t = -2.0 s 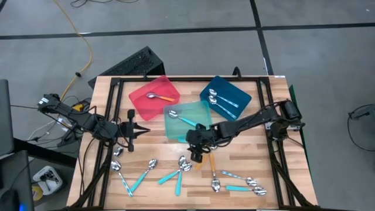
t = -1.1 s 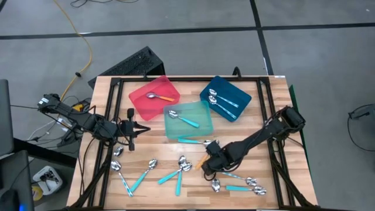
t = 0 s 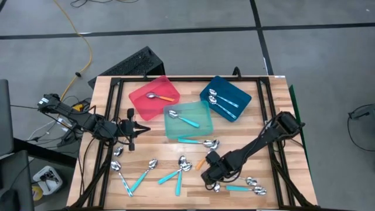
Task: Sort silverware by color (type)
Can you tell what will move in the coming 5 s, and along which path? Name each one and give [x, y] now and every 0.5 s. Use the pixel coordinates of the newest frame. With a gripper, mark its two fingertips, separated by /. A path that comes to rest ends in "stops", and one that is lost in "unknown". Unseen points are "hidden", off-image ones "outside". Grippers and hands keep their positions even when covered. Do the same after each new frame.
pink plastic container: [154, 97] [154, 97] [154, 97] [154, 97] [154, 97] [154, 97] [154, 97] [146, 94] [139, 91] stops
translucent green container: [188, 120] [188, 120] [188, 120] [188, 120] [188, 120] [188, 120] [188, 120] [179, 116] [168, 118] stops
large orange-handled spoon: [214, 173] [214, 173] [213, 174] [213, 173] [212, 170] [209, 166] [200, 151] [185, 133] [176, 117] [172, 117] [174, 114]
small orange-handled spoon: [159, 97] [159, 97] [159, 97] [159, 97] [159, 97] [159, 97] [159, 97] [153, 95] [137, 94] stops
teal-handled spoon: [183, 119] [183, 119] [183, 119] [183, 119] [183, 119] [183, 119] [183, 119] [177, 116] [164, 119] stops
robot's left gripper: [150, 129]/[150, 129] [150, 129]/[150, 129] [150, 129]/[150, 129] [150, 129]/[150, 129] [150, 129]/[150, 129] [150, 129]/[150, 129] [150, 129]/[150, 129] [150, 129]/[150, 129] [149, 122]/[149, 122] [148, 123]/[148, 123] [142, 110]/[142, 110]
robot's right gripper: [210, 174]/[215, 170] [213, 173]/[218, 170] [212, 174]/[216, 171] [214, 173]/[217, 171] [213, 172]/[215, 171] [208, 169]/[209, 168] [200, 152]/[201, 151] [185, 135]/[186, 133] [175, 119]/[176, 117] [171, 119]/[172, 118] [170, 117]/[171, 115]

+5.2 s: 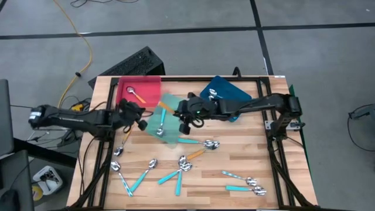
pink plastic container: [139, 91] [139, 91] [139, 91] [143, 93] [148, 94] stops
translucent green container: [166, 118] [166, 118] [166, 118] [170, 120] [172, 121] [173, 121] [173, 121] [173, 121] [174, 119] [178, 116] [179, 115]
large orange-handled spoon: [174, 113] [180, 112] [180, 113] [180, 115] [181, 116] [182, 117] [183, 117] [183, 117] [183, 117] [185, 115] [189, 114]
small orange-handled spoon: [136, 94] hidden hidden hidden [144, 98] stops
teal-handled spoon: [162, 121] [162, 121] [162, 121] [165, 123] [167, 124] [168, 124] [168, 124] [168, 124] [168, 120] [173, 116] [174, 115]
robot's left gripper: [145, 109]/[145, 109] [153, 97]/[153, 97] [157, 96]/[157, 96] [166, 97]/[166, 97] [172, 90]/[172, 90] [162, 109]/[162, 109] [148, 134]/[148, 134] [149, 136]/[149, 136] [150, 126]/[150, 126] [153, 115]/[153, 115] [153, 114]/[153, 114]
robot's right gripper: [173, 114]/[174, 112] [179, 113]/[180, 111] [180, 114]/[181, 112] [180, 116]/[180, 114] [180, 117]/[181, 115] [182, 118]/[183, 116] [183, 119]/[184, 117] [184, 119]/[184, 117] [184, 119]/[184, 117] [184, 117]/[185, 115] [190, 115]/[191, 113]

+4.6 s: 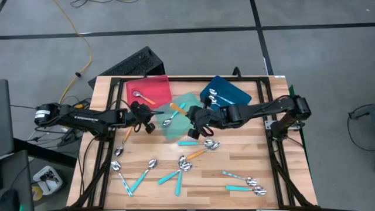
pink plastic container: [149, 93] [149, 93] [149, 93] [149, 93] [149, 93] [149, 93] [149, 93] [150, 93] [151, 93] [157, 93] [157, 93]
large orange-handled spoon: [186, 114] [189, 114] [187, 111] [190, 115] [190, 117] [189, 116] [188, 116] [188, 116] [188, 117] [188, 117] [187, 103]
small orange-handled spoon: [144, 97] [144, 97] [144, 97] [144, 97] [144, 97] [144, 97] [144, 97] [144, 98] [146, 98] [152, 98] [152, 98]
robot's left gripper: [153, 114]/[153, 114] [153, 115]/[153, 115] [153, 115]/[153, 115] [153, 115]/[153, 115] [155, 112]/[155, 112] [133, 99]/[133, 99] [126, 101]/[126, 101] [123, 103]/[123, 103] [135, 111]/[135, 111] [150, 115]/[150, 115] [157, 116]/[157, 116]
robot's right gripper: [186, 115]/[187, 113] [190, 114]/[191, 112] [188, 110]/[189, 108] [190, 116]/[191, 114] [190, 118]/[190, 117] [188, 116]/[189, 114] [188, 116]/[189, 115] [188, 116]/[189, 115] [188, 118]/[188, 116] [189, 117]/[190, 115] [187, 105]/[188, 103]

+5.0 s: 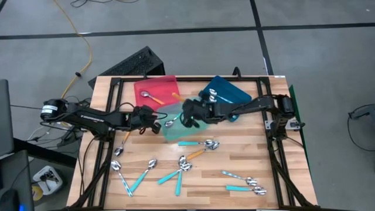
large orange-handled spoon: [187, 103] [178, 97] [177, 89] [170, 85] [159, 91] [159, 92] [161, 93] [162, 96] [162, 97] [161, 99] [161, 100]
robot's left gripper: [157, 116]/[157, 116] [144, 107]/[144, 107] [130, 102]/[130, 102] [131, 103]/[131, 103] stops
robot's right gripper: [187, 105]/[188, 103] [176, 97]/[176, 96] [179, 86]/[180, 85] [166, 84]/[167, 83] [158, 91]/[158, 89] [159, 92]/[159, 91] [160, 94]/[161, 92] [162, 97]/[163, 95] [162, 98]/[162, 96] [162, 100]/[162, 95] [169, 82]/[170, 81]

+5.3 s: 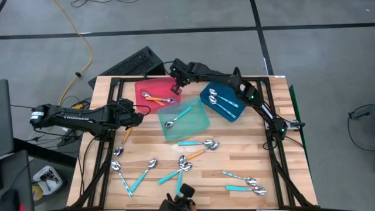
pink plastic container: [158, 94] [158, 94] [158, 94] [158, 95] [165, 105] [166, 107] [166, 107] [165, 107] [161, 104] [158, 102] [158, 102]
translucent green container: [183, 120] [183, 120] [183, 120] [184, 120] [192, 126] stops
large orange-handled spoon: [161, 100] [161, 100] [161, 100] [162, 100] [173, 111] [176, 114] [176, 114] [175, 113] [170, 112] [165, 112] [165, 112]
small orange-handled spoon: [152, 98] [152, 98] [152, 99] [153, 99] [162, 113] [165, 116] [165, 115] [163, 114] [158, 111] [155, 110] [155, 109]
teal-handled spoon: [178, 117] [178, 117] [178, 117] [178, 118] [183, 125] stops
teal-handled spoon: [196, 143] [196, 143] [196, 143] [196, 143] [199, 150] stops
robot's left gripper: [132, 105]/[132, 105] [134, 109]/[134, 109] [135, 109]/[135, 109] [136, 110]/[136, 110] [136, 110]/[136, 110] [138, 109]/[138, 109] [147, 110]/[147, 110] [144, 108]/[144, 108] [138, 102]/[138, 102] [134, 98]/[134, 98] [138, 96]/[138, 96]
robot's right gripper: [178, 82]/[178, 82] [175, 82]/[175, 82] [177, 87]/[179, 84] [177, 89]/[179, 87] [175, 88]/[176, 87] [170, 83]/[172, 81] [175, 76]/[177, 73] [182, 79]/[184, 76] [187, 88]/[189, 85] [199, 99]/[200, 96] [188, 132]/[187, 129]

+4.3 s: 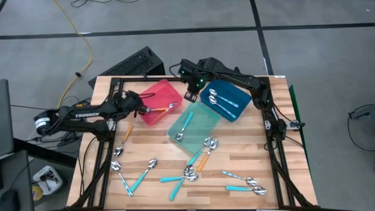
robot's left gripper: [134, 99]/[134, 99] [135, 96]/[135, 96] [138, 94]/[138, 94] [154, 101]/[154, 101] [165, 110]/[165, 110] [167, 114]/[167, 114] [167, 107]/[167, 107] [168, 103]/[168, 103] [167, 105]/[167, 105] [153, 104]/[153, 104] [152, 104]/[152, 104]
robot's right gripper: [192, 92]/[193, 89] [195, 119]/[195, 115] [193, 143]/[191, 140] [196, 147]/[195, 144] [200, 141]/[199, 137] [202, 139]/[201, 135] [201, 140]/[201, 137] [205, 140]/[204, 137] [203, 152]/[201, 149] [203, 159]/[201, 156] [193, 156]/[191, 153]

